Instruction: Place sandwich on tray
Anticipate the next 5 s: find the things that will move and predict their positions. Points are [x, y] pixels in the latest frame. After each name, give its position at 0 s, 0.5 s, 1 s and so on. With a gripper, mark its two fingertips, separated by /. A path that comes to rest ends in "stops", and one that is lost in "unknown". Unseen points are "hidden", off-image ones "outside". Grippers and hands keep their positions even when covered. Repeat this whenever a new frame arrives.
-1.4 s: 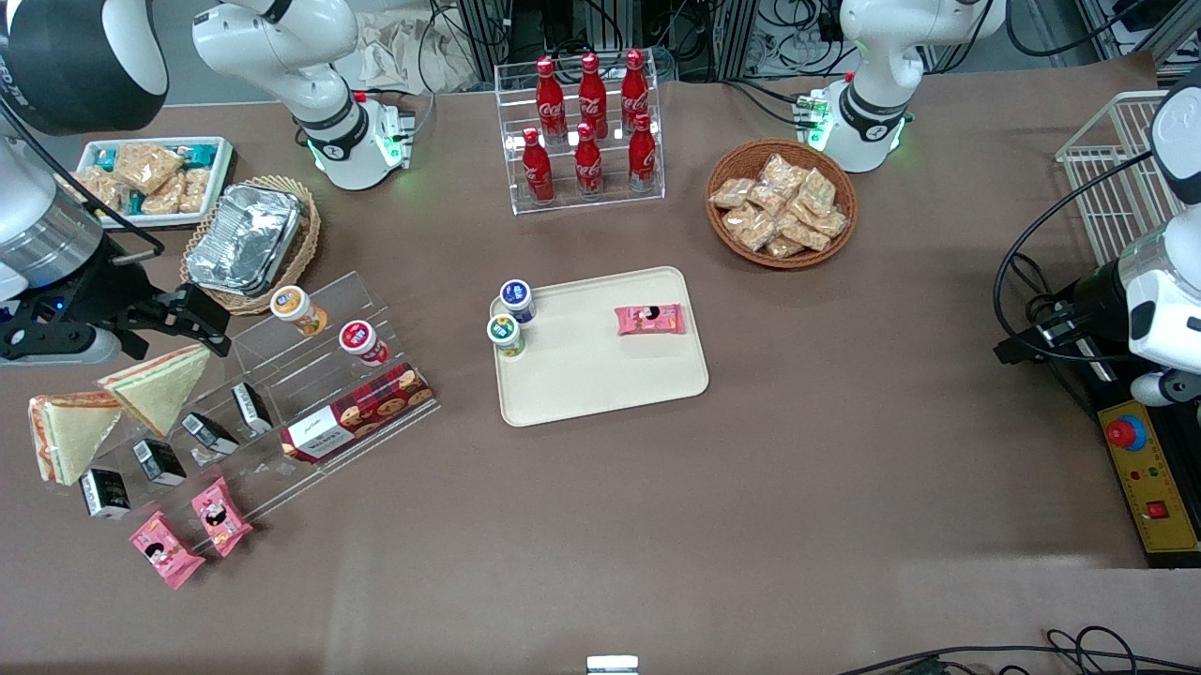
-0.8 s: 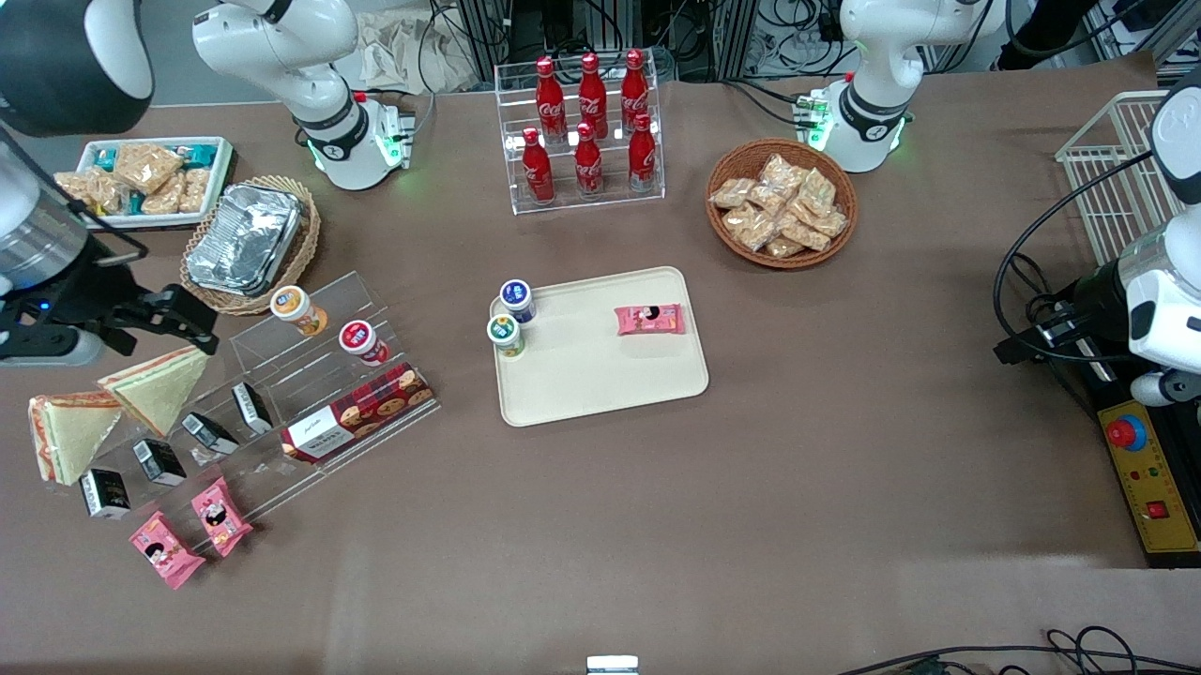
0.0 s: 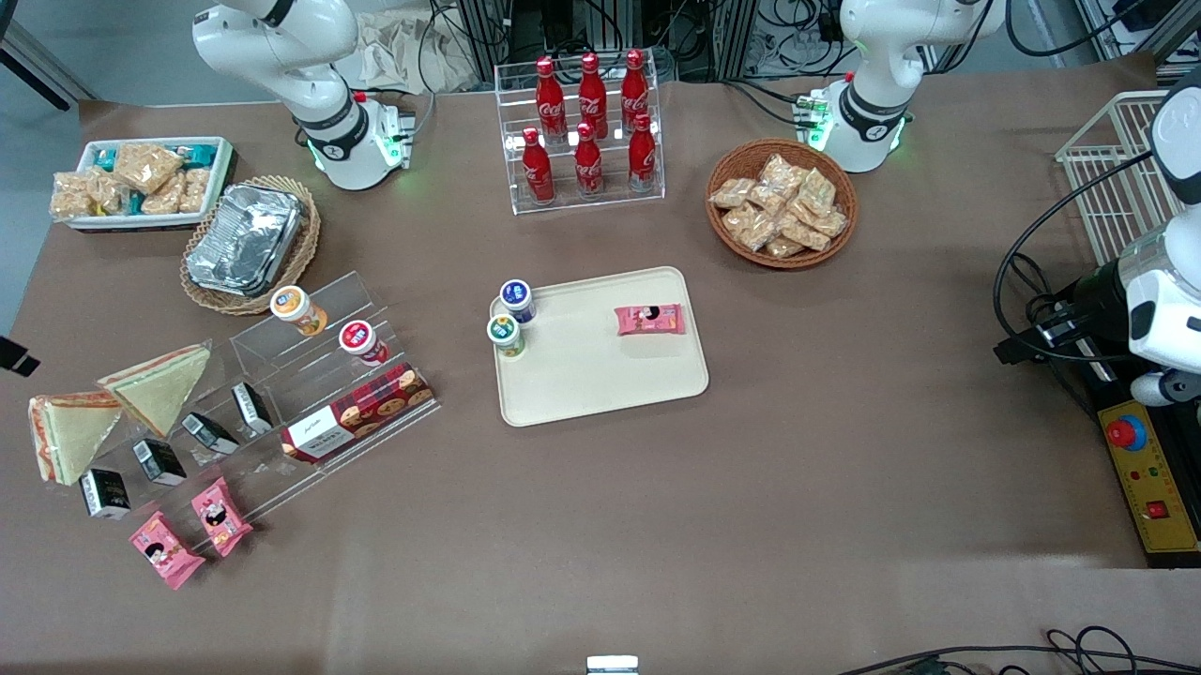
wrapped triangular sandwich: [69, 431] [69, 431] [69, 431] [69, 431] [69, 431] [69, 431] [55, 415] [43, 397] [105, 376] [231, 367] [384, 379]
gripper: outside/[34, 367] outside/[25, 403] outside/[23, 411] outside/[44, 417] [15, 416]/[70, 423] [46, 429]/[82, 433] [54, 430]/[75, 432] [32, 394]/[45, 394] [93, 376]/[105, 378] [217, 370]/[228, 377] [391, 372]/[399, 382]

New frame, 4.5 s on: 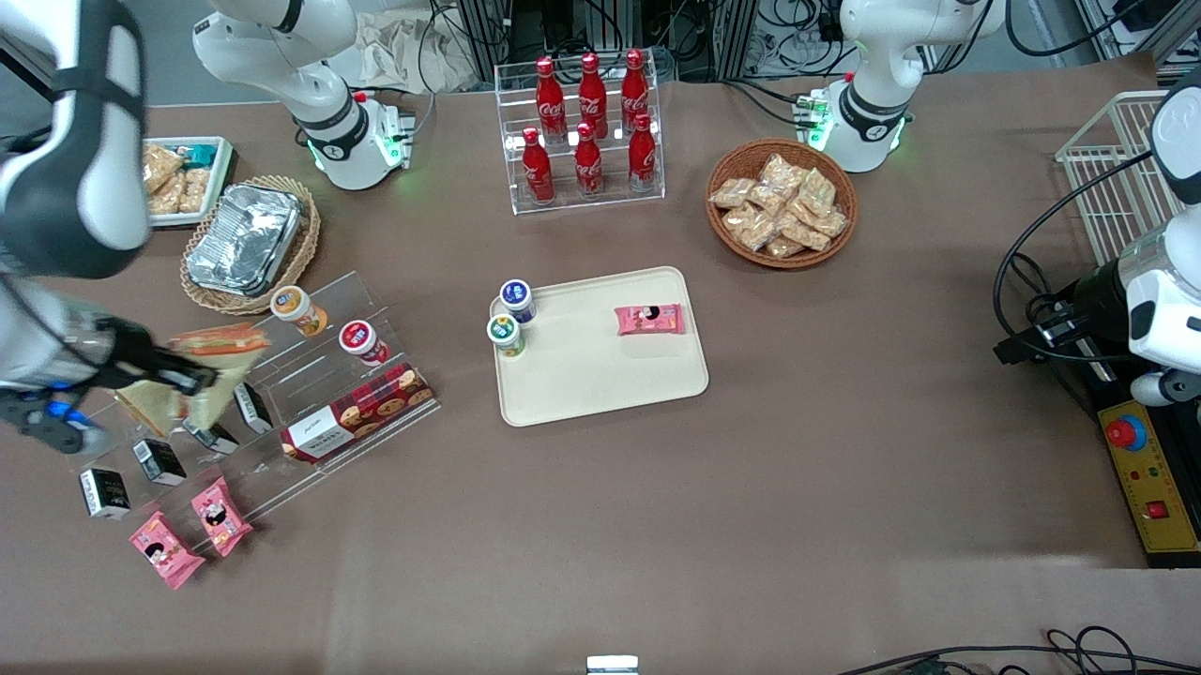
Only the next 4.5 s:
wrapped triangular sandwich: [216, 366] [369, 377] [513, 391] [582, 377] [602, 371] stops
gripper: [202, 371]/[214, 378] [376, 370]/[384, 380] [505, 391]/[511, 401] [585, 375]/[590, 385] [603, 363]/[607, 371] [593, 362]/[602, 384] [592, 358]/[606, 399] [553, 323]/[579, 366] [408, 273]/[461, 299] [245, 284]/[310, 292]

